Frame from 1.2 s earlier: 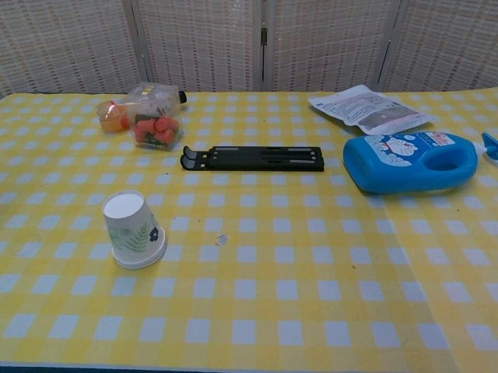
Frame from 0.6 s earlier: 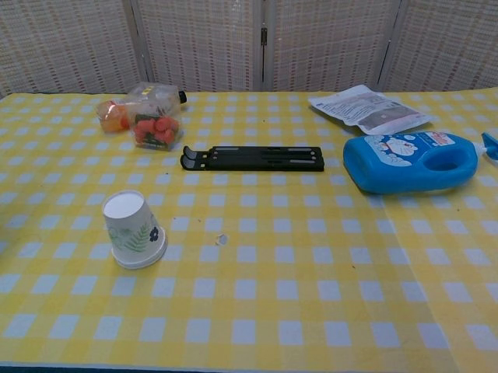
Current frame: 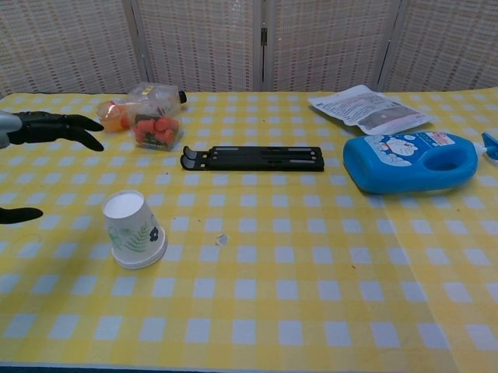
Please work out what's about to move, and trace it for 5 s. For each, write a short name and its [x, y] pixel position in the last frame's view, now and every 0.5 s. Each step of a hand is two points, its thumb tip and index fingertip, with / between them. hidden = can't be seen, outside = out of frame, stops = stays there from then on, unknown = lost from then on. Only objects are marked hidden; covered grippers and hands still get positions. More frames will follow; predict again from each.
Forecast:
paper cup with green fern print: [133, 228] [133, 228] [133, 228] [133, 228] [133, 228] [131, 219] [127, 203] [109, 164] [75, 147] [69, 202] [87, 217]
paper cup with blue flower print: [135, 232] [135, 232] [135, 232] [135, 232] [135, 232] [134, 225] [135, 217] [144, 217] stops
robot hand: [42, 213]/[102, 149] [87, 223]/[143, 175] [105, 228]/[155, 187] [110, 227]/[154, 193] [111, 224]/[151, 195] [109, 214]/[147, 188] [104, 197]/[141, 172] [84, 156]/[121, 131] [47, 139]/[85, 113] [47, 197]/[82, 172] [67, 213]/[100, 188]

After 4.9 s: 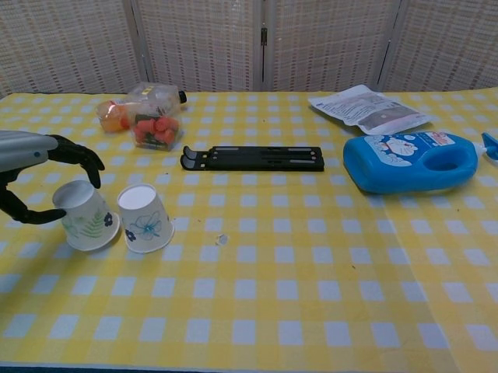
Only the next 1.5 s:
robot hand: [65, 213]/[98, 187] [72, 213]/[109, 181] [56, 188]/[94, 140] [30, 151]/[59, 96]

